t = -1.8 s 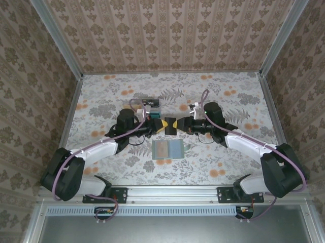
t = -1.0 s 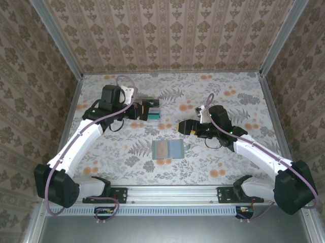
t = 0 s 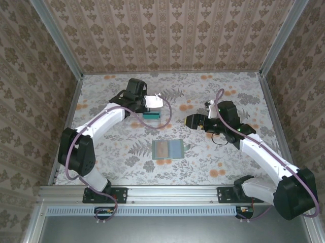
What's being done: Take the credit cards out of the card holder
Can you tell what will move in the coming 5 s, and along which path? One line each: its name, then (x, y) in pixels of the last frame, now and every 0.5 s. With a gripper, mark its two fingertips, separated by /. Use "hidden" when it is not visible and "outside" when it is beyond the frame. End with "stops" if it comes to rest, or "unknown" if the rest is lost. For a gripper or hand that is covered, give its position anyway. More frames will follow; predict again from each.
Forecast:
robot's left gripper: (149, 100)/(149, 101) (153, 103)/(153, 103) (152, 104)/(152, 104) (150, 101)/(151, 104) (149, 97)/(150, 102) (149, 92)/(150, 98) (142, 97)/(150, 107) (140, 130)/(148, 130) (146, 146)/(153, 142) (153, 150)/(159, 147) (153, 146)/(159, 144)
robot's right gripper: (185, 121)/(197, 123) (187, 119)/(199, 123) (187, 120)/(199, 123) (186, 120)/(198, 124) (186, 119)/(198, 123) (185, 119)/(197, 123) (180, 126)/(192, 128) (175, 143)/(180, 142) (182, 150)/(185, 150) (182, 151)/(184, 151) (182, 150)/(183, 150)

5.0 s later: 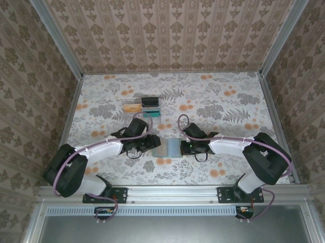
robot's left gripper: (153, 146)/(159, 144) (153, 145)/(160, 142) (153, 149)/(160, 146) (153, 150)/(160, 147) (159, 148)/(166, 145) (165, 144)/(173, 141) (166, 143)/(172, 141) (151, 147)/(151, 147) (154, 150)/(154, 150) stops
robot's right gripper: (182, 150)/(183, 150) (181, 150)/(181, 150) (181, 150)/(181, 150) (181, 150)/(181, 150) (181, 150)/(181, 150) (180, 150)/(182, 150) (183, 147)/(186, 147) (170, 146)/(172, 147) (165, 148)/(167, 148) (165, 149)/(165, 149) (172, 148)/(172, 148)

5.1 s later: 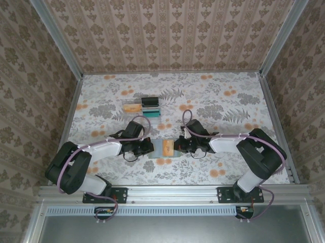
orange credit card: (168, 148) (170, 139) (165, 133) (165, 132) (146, 121) (136, 111) hidden hidden hidden hidden hidden
robot's left gripper: (153, 150)/(153, 150) (150, 138)/(157, 134) (160, 132)/(163, 129) (162, 130)/(163, 130) (147, 119)/(147, 119) (129, 112)/(129, 112) (132, 111)/(132, 111) (134, 109)/(134, 110) (134, 108)/(134, 109) (132, 104)/(133, 108) (132, 100)/(133, 104)
robot's right gripper: (173, 148)/(174, 148) (176, 139)/(176, 139) (171, 133)/(171, 133) (170, 133)/(171, 134) (170, 131)/(181, 134) (172, 129)/(185, 129) (175, 123)/(187, 124) (176, 122)/(189, 123) stops

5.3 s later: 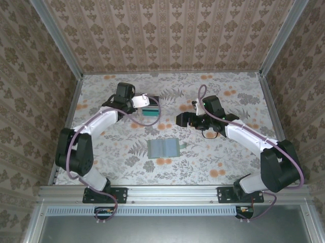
robot's left gripper: (131, 97)/(133, 104) (129, 105)/(137, 113) (136, 141)/(143, 140) (148, 147)/(153, 145) (152, 151)/(156, 149) (155, 150)/(162, 147) (155, 148)/(165, 144) (157, 147)/(167, 143) (152, 143)/(155, 142) (150, 145)/(152, 144) (151, 147)/(153, 146)
robot's right gripper: (176, 121)/(189, 124) (173, 134)/(182, 134) (175, 148)/(179, 148) (177, 150)/(180, 150) (177, 150)/(180, 150) (177, 150)/(180, 150) (177, 150)/(180, 150) (175, 150)/(181, 149) (173, 143)/(177, 143) (165, 144)/(167, 145) (163, 146)/(165, 147)

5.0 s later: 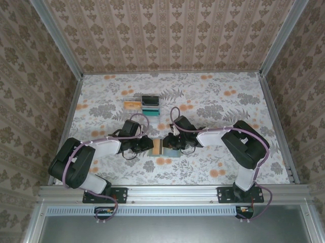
orange card with black stripe: (157, 146) (159, 147) (160, 147) (160, 147) (165, 146) (169, 142) (167, 133) (164, 129) (161, 128) (147, 122) hidden
robot's left gripper: (151, 147)/(153, 146) (152, 147)/(152, 146) (151, 147)/(151, 147) (151, 147)/(152, 147) (151, 148)/(151, 148) (146, 142)/(154, 139) (155, 129)/(159, 124) (160, 128)/(162, 125) (161, 127)/(161, 127) (146, 117)/(146, 117) (132, 114)/(132, 114)
robot's right gripper: (163, 146)/(165, 146) (163, 146)/(164, 146) (166, 146)/(167, 146) (165, 145)/(165, 145) (172, 145)/(172, 145) (174, 141)/(174, 141) (174, 130)/(174, 130) (170, 127)/(170, 127) (168, 126)/(172, 129) (173, 123)/(183, 127) (180, 119)/(191, 122)

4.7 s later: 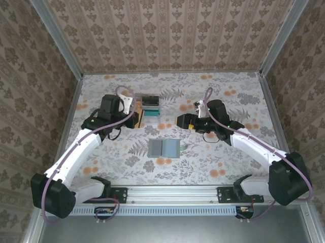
black credit card: (150, 101) (150, 101) (150, 101) (151, 100) (151, 99) (152, 98) (152, 98) (153, 96) stops
orange credit card: (133, 105) (133, 105) (133, 105) (133, 104) (134, 102) (134, 102) (134, 101) (135, 96) (136, 92) hidden hidden
orange card with black stripe: (139, 118) hidden hidden hidden hidden hidden hidden hidden (136, 94) hidden hidden
clear acrylic card organizer: (142, 109) (142, 109) (142, 109) (142, 108) (143, 106) (143, 106) (143, 105) (143, 102) (143, 99) stops
robot's left gripper: (138, 116)/(138, 116) (132, 113)/(132, 113) (132, 109)/(132, 109) (133, 107)/(133, 107) (134, 106)/(134, 106) (134, 105)/(134, 105) (135, 104)/(135, 106) (134, 102)/(134, 106) (133, 101)/(133, 101) (133, 98)/(133, 98) (129, 93)/(129, 93)
robot's right gripper: (176, 122)/(186, 125) (183, 117)/(194, 121) (184, 113)/(195, 117) (184, 113)/(195, 117) (183, 113)/(195, 117) (183, 112)/(194, 117) (183, 112)/(194, 117) (183, 111)/(194, 116) (182, 112)/(193, 117) (178, 110)/(190, 115) (161, 107)/(172, 109)

